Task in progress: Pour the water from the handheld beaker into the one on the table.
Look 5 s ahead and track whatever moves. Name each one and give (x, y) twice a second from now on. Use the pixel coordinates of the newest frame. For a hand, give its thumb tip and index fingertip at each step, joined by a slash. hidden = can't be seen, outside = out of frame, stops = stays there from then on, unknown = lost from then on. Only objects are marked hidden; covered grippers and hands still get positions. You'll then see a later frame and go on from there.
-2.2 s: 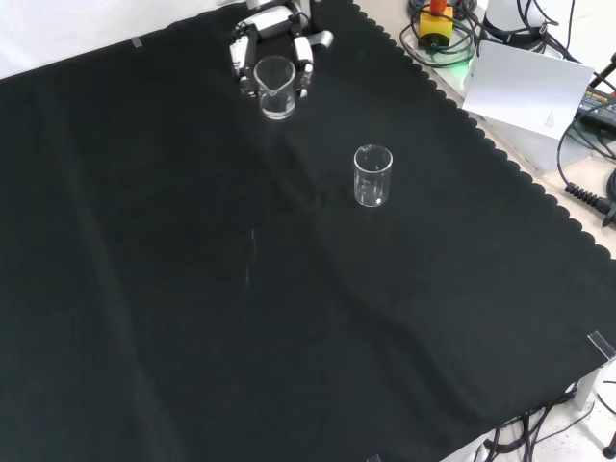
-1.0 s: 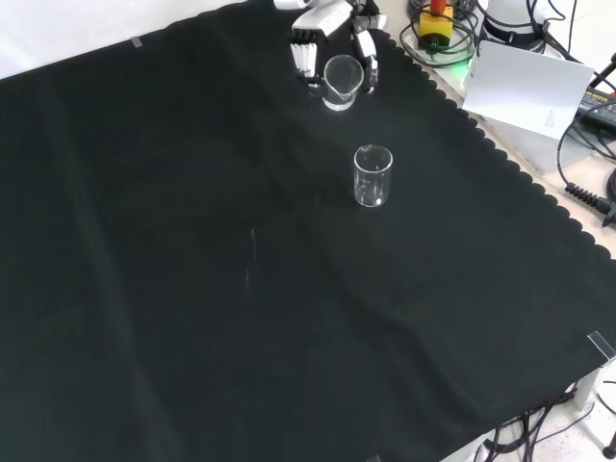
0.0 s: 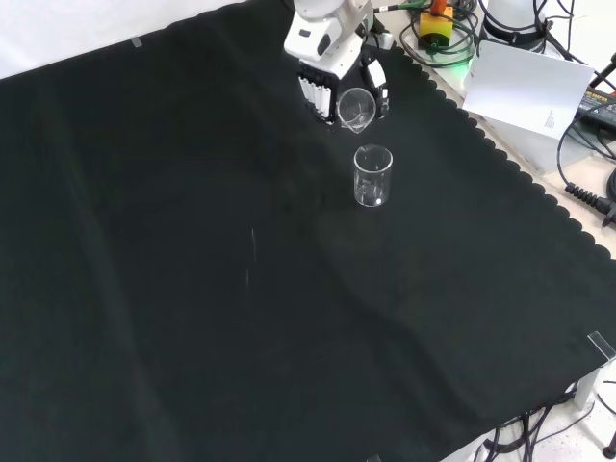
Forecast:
clear glass beaker: (356, 109) (361, 115) (367, 120) (366, 120) (366, 120) (367, 123) (372, 132) stops
white five-fingered robot hand: (380, 115)/(334, 126) (385, 118)/(339, 131) (390, 121)/(345, 137) (389, 121)/(344, 138) (389, 121)/(343, 140) (391, 123)/(345, 145) (396, 130)/(350, 155) (396, 127)/(350, 152) (397, 127)/(351, 153) stops

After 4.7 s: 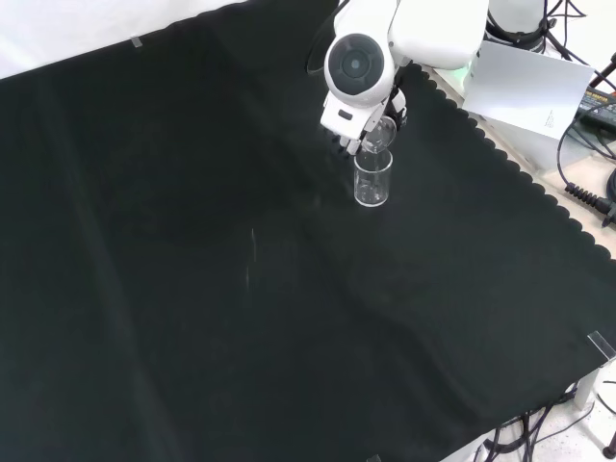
white five-fingered robot hand: (399, 126)/(353, 155) (401, 127)/(354, 156) (401, 128)/(355, 157) (402, 128)/(357, 158) (403, 129)/(359, 159) (401, 129)/(358, 159) (398, 127)/(355, 156) (398, 124)/(353, 153) (399, 125)/(356, 155) (403, 124)/(360, 154) (399, 114)/(351, 142)

